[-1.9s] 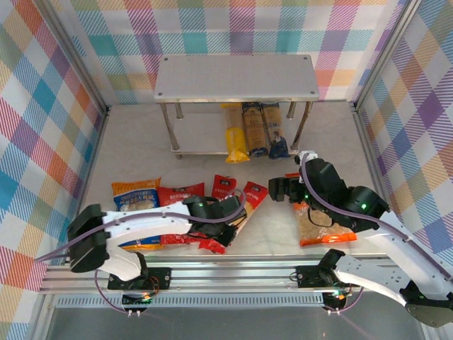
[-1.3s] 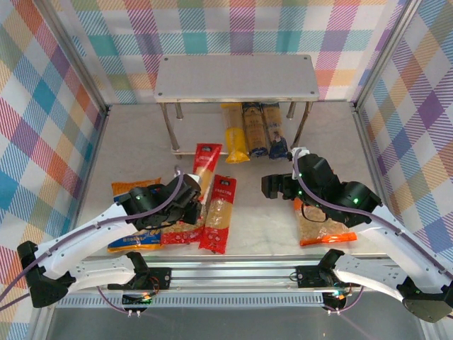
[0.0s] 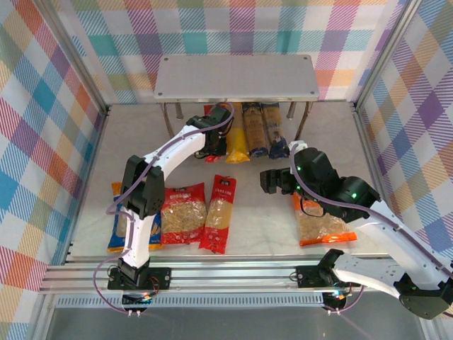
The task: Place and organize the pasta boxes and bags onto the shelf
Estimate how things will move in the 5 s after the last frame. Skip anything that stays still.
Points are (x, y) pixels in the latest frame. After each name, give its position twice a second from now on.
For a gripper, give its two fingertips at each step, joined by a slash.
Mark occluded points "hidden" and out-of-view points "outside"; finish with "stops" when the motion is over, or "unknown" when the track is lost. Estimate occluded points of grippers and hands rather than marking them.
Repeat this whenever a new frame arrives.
red spaghetti pack: (219, 214) (219, 214) (219, 214) (219, 214) (219, 214) (219, 214) (219, 214) (221, 214) (227, 211) (229, 212) (217, 200)
robot's left gripper: (212, 150)/(215, 151) (209, 149)/(221, 149) (201, 148)/(224, 147) (207, 183)/(231, 192) (201, 216)/(225, 226) (203, 223)/(227, 233) (205, 223)/(228, 234) (211, 224)/(234, 236) (218, 227)/(233, 235) (220, 227)/(224, 229) (207, 221)/(211, 223)
robot's right gripper: (265, 175)/(292, 169) (267, 174)/(294, 169) (270, 175)/(298, 170) (269, 175)/(297, 170) (270, 175)/(298, 171) (273, 176)/(301, 173) (275, 176)/(302, 173) (275, 176)/(302, 173) (278, 178)/(305, 174) (278, 178)/(305, 175) (273, 178)/(300, 174)

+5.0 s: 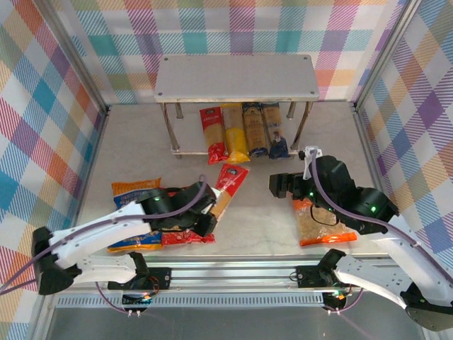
red spaghetti pack: (217, 200) (196, 154) (194, 137) (195, 129) stops
robot's left gripper: (207, 221)/(211, 223) (185, 175)/(190, 176) (191, 157)/(195, 158) (192, 141)/(196, 141) (190, 145)/(194, 145) (188, 142)/(194, 143) (183, 138)/(201, 140) (173, 133)/(194, 134) (153, 185)/(172, 184) (144, 191)/(162, 190) (142, 192)/(160, 190)
robot's right gripper: (273, 178)/(300, 174) (266, 176)/(293, 172) (263, 171)/(291, 167) (263, 171)/(290, 167) (262, 171)/(289, 167) (261, 171)/(288, 167) (260, 171)/(288, 167) (251, 179)/(276, 174) (215, 222)/(236, 212) (192, 224)/(213, 216) (194, 220)/(204, 217)

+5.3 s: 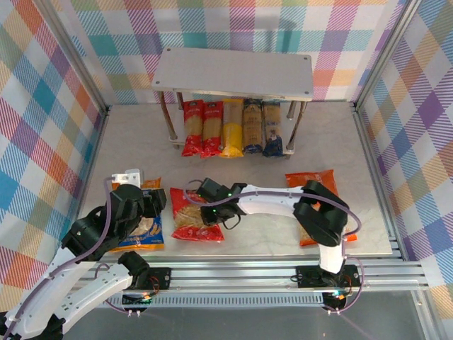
wide red pasta bag: (195, 215) (241, 218) (252, 222) stops
blue pasta bag: (136, 215) (136, 215) (136, 215) (136, 215) (136, 215) (145, 215) (160, 215) (203, 213) stops
robot's left gripper: (143, 192)/(161, 191) (142, 193)/(160, 191) (142, 192)/(161, 191) (138, 184)/(158, 182) (130, 172)/(150, 171) (131, 173)/(151, 172) (145, 173)/(164, 172) (172, 180)/(190, 183) (159, 192)/(178, 192) (158, 186)/(178, 186) (170, 196)/(189, 198)
robot's right gripper: (207, 219)/(211, 217) (252, 221)/(257, 219) (262, 219)/(277, 216) (187, 224)/(207, 215) (145, 219)/(165, 211) (145, 223)/(157, 219) (173, 221)/(177, 220) (212, 220)/(217, 218) (213, 218)/(229, 213) (234, 205)/(256, 198) (299, 196)/(327, 200)

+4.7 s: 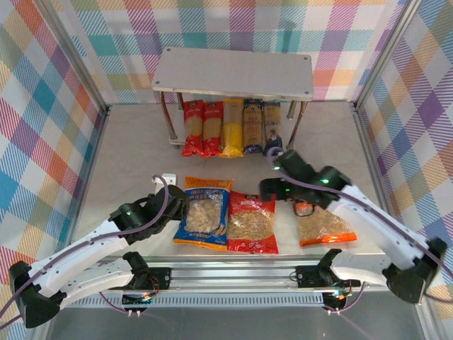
orange pasta bag: (319, 208) (319, 208) (319, 207) (314, 206) (304, 207) (302, 207) (302, 205) (299, 200) (301, 199) (315, 184) (323, 125)
robot's left gripper: (164, 197)/(183, 198) (171, 195)/(190, 197) (168, 193)/(188, 195) (167, 192)/(187, 194) (167, 192)/(188, 194) (166, 191)/(187, 192) (165, 190)/(186, 192) (164, 190)/(184, 192) (164, 190)/(184, 192) (167, 185)/(187, 187) (171, 177)/(191, 179)
robot's right gripper: (265, 191)/(293, 188) (299, 198)/(326, 203) (306, 196)/(331, 205) (294, 198)/(317, 208) (283, 199)/(305, 208) (289, 204)/(314, 210) (287, 207)/(312, 212) (292, 207)/(300, 208) (295, 207)/(297, 208) (310, 195)/(312, 196) (331, 130)/(334, 131)

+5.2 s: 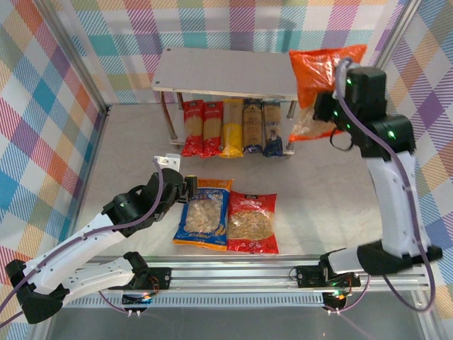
red spaghetti pack: (212, 129) (212, 129) (212, 129) (212, 129) (212, 129) (212, 129) (212, 129) (212, 129) (212, 132) (213, 138) (214, 143)
red spaghetti pack: (193, 128) (193, 128) (193, 128) (193, 128) (193, 128) (193, 128) (193, 128) (193, 128) (193, 132) (193, 137) (194, 143)
yellow spaghetti pack: (232, 128) (232, 128) (232, 128) (232, 128) (232, 128) (232, 128) (232, 128) (232, 128) (233, 131) (234, 137) (235, 142)
dark blue spaghetti pack: (253, 126) (253, 126) (253, 126) (253, 126) (253, 126) (253, 126) (253, 126) (253, 126) (253, 129) (255, 134) (256, 140)
dark blue spaghetti pack: (273, 128) (273, 128) (273, 128) (273, 128) (273, 128) (273, 128) (273, 128) (273, 128) (274, 131) (275, 137) (277, 142)
white two-tier shelf: (234, 97) (234, 97) (234, 97) (234, 97) (234, 97) (234, 97) (234, 97) (234, 97) (234, 100) (235, 105) (237, 111)
orange pasta bag: (323, 92) (299, 60) (295, 58) (290, 66) (290, 67) (290, 67) (290, 67) (290, 67) (291, 70) (294, 75) (296, 80)
robot's left gripper: (171, 175)/(192, 177) (171, 174)/(191, 177) (170, 173)/(191, 176) (170, 173)/(191, 176) (160, 168)/(186, 168) (140, 154)/(163, 147) (147, 139)/(167, 132) (155, 126)/(174, 121) (162, 118)/(174, 116) (169, 116)/(170, 116) (167, 127)/(170, 126)
robot's right gripper: (320, 98)/(323, 99) (298, 64)/(301, 65) (291, 62)/(293, 63) (280, 61)/(294, 66) (271, 56)/(290, 59) (307, 116)/(328, 117) (293, 149)/(312, 153) (288, 136)/(305, 141) (292, 125)/(301, 129) (296, 126)/(297, 126) (300, 136)/(301, 137)

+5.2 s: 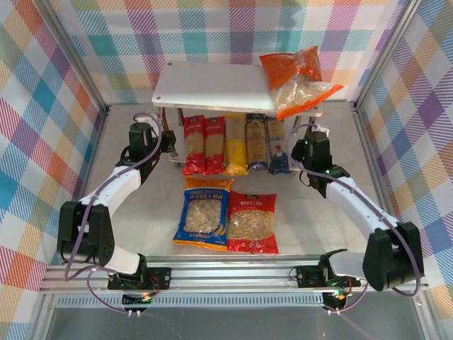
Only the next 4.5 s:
red spaghetti pack: (214, 145) (217, 153) (217, 157) stops
red spaghetti pack: (194, 145) (196, 153) (196, 157) stops
yellow spaghetti pack: (235, 144) (238, 152) (239, 155) stops
dark blue spaghetti pack: (256, 142) (259, 149) (260, 152) stops
dark blue spaghetti pack: (277, 144) (281, 152) (282, 154) stops
white two-tier shelf: (237, 113) (239, 119) (240, 123) (240, 128) stops
orange pasta bag: (297, 82) (301, 88) (302, 90) (303, 97) stops
robot's left gripper: (168, 133)/(171, 133) (170, 140)/(173, 140) (169, 146)/(172, 146) (165, 153)/(174, 151) (150, 158)/(163, 155) (177, 198)/(192, 200) (187, 213)/(213, 215) (190, 208)/(216, 210) (192, 209)/(215, 212) (205, 209)/(209, 209)
robot's right gripper: (303, 143)/(304, 143) (307, 153)/(309, 154) (308, 152)/(309, 152) (299, 160)/(313, 164) (297, 167)/(318, 173) (287, 199)/(309, 200) (274, 208)/(296, 208) stops

